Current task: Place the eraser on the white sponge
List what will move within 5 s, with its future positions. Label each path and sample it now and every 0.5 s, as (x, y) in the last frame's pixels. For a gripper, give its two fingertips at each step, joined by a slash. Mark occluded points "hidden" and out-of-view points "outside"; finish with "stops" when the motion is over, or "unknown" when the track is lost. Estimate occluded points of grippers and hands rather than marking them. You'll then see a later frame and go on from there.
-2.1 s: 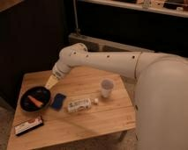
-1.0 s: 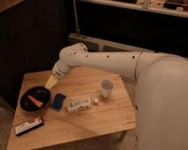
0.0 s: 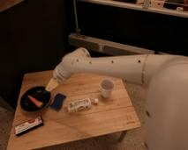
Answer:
robot's right gripper: (48, 87)/(58, 70) (57, 96)/(66, 74) (61, 91)/(74, 69) (61, 88)/(72, 65) (61, 89)/(68, 64) (57, 97)/(62, 74) (46, 111)/(48, 88) (46, 121)/(47, 98) (45, 125)/(45, 103) (43, 129)/(43, 107) (40, 131)/(40, 109)

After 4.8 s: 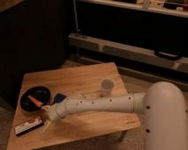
black eraser with white label: (29, 126) (29, 126) (29, 126) (29, 126) (29, 126) (29, 126) (28, 128) (28, 128) (28, 128) (35, 123) (48, 112)
robot's right gripper: (41, 130)/(41, 108) (40, 132)/(40, 111) (39, 133)/(39, 112) (39, 133)/(39, 112) (38, 133)/(39, 112) (38, 130)/(38, 115) (38, 130)/(39, 116) (39, 127)/(39, 119) (40, 123)/(40, 121) (47, 113)/(48, 112) (59, 106)/(59, 105)

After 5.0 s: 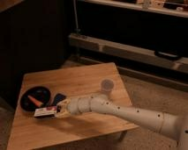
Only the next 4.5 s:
black eraser with white label: (48, 112) (56, 104) (62, 100) (64, 100) (61, 100) (57, 100) stops
black bowl: (36, 99) (36, 99) (36, 99) (36, 99) (36, 99) (33, 98) stops
robot's right gripper: (59, 106)/(59, 105) (68, 99)/(68, 98) (72, 98)/(73, 97) (72, 98)/(73, 97) (69, 97)/(69, 96) (65, 97)/(65, 96) (63, 100)/(66, 94) (61, 106)/(69, 89) stops

